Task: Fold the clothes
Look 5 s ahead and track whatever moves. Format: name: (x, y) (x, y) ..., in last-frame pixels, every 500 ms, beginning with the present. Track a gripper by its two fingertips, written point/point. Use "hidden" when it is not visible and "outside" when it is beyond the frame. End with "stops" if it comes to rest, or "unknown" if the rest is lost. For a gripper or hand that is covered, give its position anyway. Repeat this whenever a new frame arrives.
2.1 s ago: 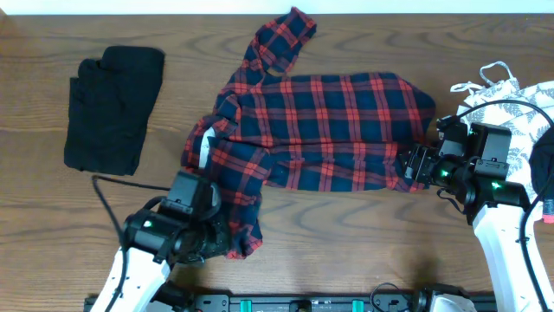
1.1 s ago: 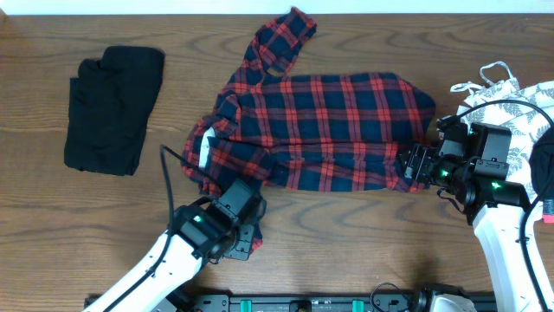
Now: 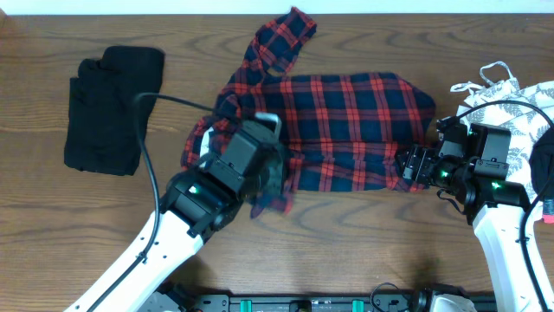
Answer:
robot's left gripper: (279, 159)/(280, 159) (293, 117)/(294, 117) (274, 106)/(275, 106) (270, 105)/(270, 105) (269, 106)/(270, 106) (269, 106)/(270, 106) (269, 106)/(270, 106) (269, 106)/(270, 106) (266, 109)/(270, 110) (244, 104)/(290, 113) (231, 112)/(276, 119)
robot's right gripper: (398, 155)/(424, 161) (374, 159)/(398, 155) (322, 169)/(340, 152) (297, 178)/(312, 161) (297, 177)/(310, 164) (293, 177)/(305, 165) (291, 179)/(298, 172) (294, 169)/(295, 169) (308, 162)/(308, 162) (357, 135)/(357, 135) (388, 137)/(388, 137)

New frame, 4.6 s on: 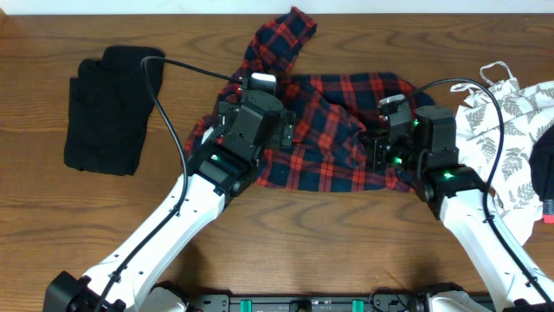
robot's left gripper: (243, 105)/(288, 113) (231, 112)/(276, 119) (231, 112)/(276, 120) (231, 112)/(276, 120) (231, 112)/(276, 120) (231, 112)/(276, 119) (233, 112)/(274, 119) (258, 131)/(268, 133) (262, 152)/(275, 155) (224, 94)/(255, 95) (185, 69)/(216, 63)
robot's right gripper: (361, 136)/(361, 136) (395, 135)/(395, 135) (403, 104)/(403, 104) (444, 123)/(444, 123) (452, 136)/(452, 136) (435, 146)/(447, 154) (426, 123)/(429, 123) (408, 147)/(408, 147) (409, 157)/(410, 157) (399, 131)/(415, 135) (416, 80)/(445, 92)

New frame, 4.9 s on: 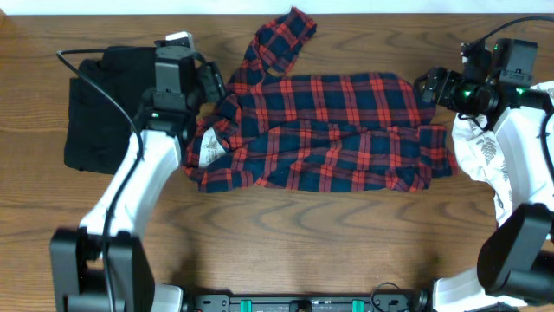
robot's left gripper: (185, 69)/(217, 64) (190, 66)/(219, 57) (201, 68)/(228, 60) (207, 74)/(233, 66) (211, 74)/(237, 67) (213, 75)/(239, 68) (222, 76)/(239, 71) (232, 78)/(235, 77) (237, 65)/(237, 65) (229, 66)/(229, 66) (210, 90)/(211, 90)
robot's right gripper: (417, 83)/(446, 94) (402, 79)/(430, 90) (403, 88)/(428, 100) (410, 90)/(434, 103) (415, 83)/(441, 95) (417, 75)/(443, 85) (387, 77)/(408, 83) (394, 87)/(394, 88) (399, 82)/(401, 83) (402, 83)/(403, 83) (429, 99)/(429, 99)

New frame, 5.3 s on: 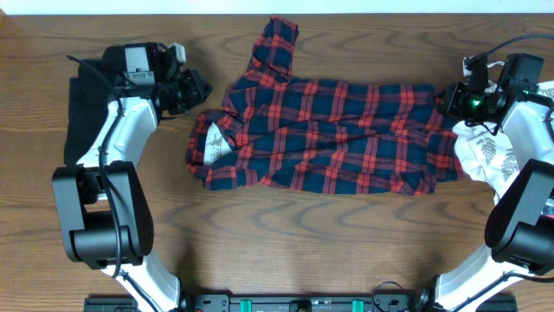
robot's left gripper: (211, 84)/(212, 84) (236, 58)/(244, 57) (232, 67)/(252, 65) (233, 72)/(253, 70) (238, 75)/(257, 73) (235, 85)/(255, 85) (235, 76)/(254, 82) (244, 78)/(260, 84) (247, 79)/(248, 80) (241, 78)/(242, 78) (239, 70)/(243, 71)
robot's right gripper: (430, 99)/(431, 99) (420, 86)/(420, 86) (422, 83)/(422, 83) (423, 84)/(423, 84) (422, 86)/(422, 86) (423, 88)/(424, 88) (424, 88)/(424, 88) (424, 88)/(424, 88) stops

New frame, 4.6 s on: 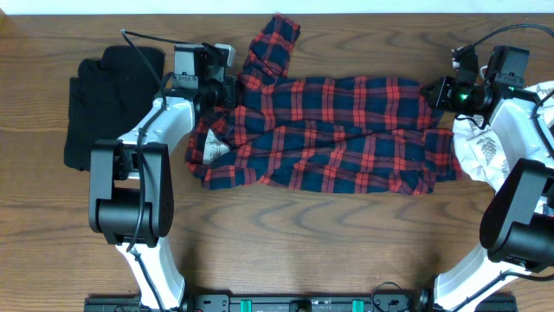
robot's left gripper: (240, 82)/(242, 82) (239, 65)/(243, 66) (239, 65)/(243, 66) (238, 62)/(244, 64) (242, 66)/(248, 68) (244, 71)/(245, 71) (215, 71)/(216, 71) (218, 66)/(222, 66) (227, 59)/(238, 57) (233, 66)/(242, 63) (236, 68)/(247, 68)
robot's right gripper: (423, 91)/(423, 91) (422, 93)/(423, 93) (422, 93)/(423, 93) (423, 93)/(423, 93) (423, 93)/(423, 93) (423, 93)/(423, 93) (434, 102)/(434, 102) (433, 107)/(433, 107) stops

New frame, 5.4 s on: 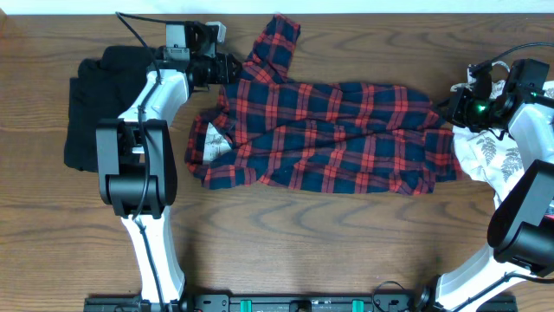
red and navy plaid shirt: (318, 127) (318, 127) (317, 128) (317, 130) (316, 132) (317, 136) (315, 139) stops
robot's left gripper: (231, 60)/(242, 61) (238, 70)/(248, 72) (248, 75)/(249, 75) (234, 61)/(234, 61) (229, 93)/(229, 93) (225, 111)/(226, 110) (215, 124)/(215, 124) (226, 128)/(226, 128) (218, 134)/(218, 134) (216, 139)/(217, 139) (205, 142)/(206, 142)
robot's right gripper: (433, 107)/(433, 107) (434, 107)/(434, 107) (434, 107)/(434, 107) (433, 110)/(433, 110) (431, 118)/(431, 118) (435, 134)/(435, 134) (440, 146)/(440, 146) (413, 109)/(413, 109) (377, 109)/(377, 109) (385, 133)/(385, 133) (388, 134)/(388, 134)

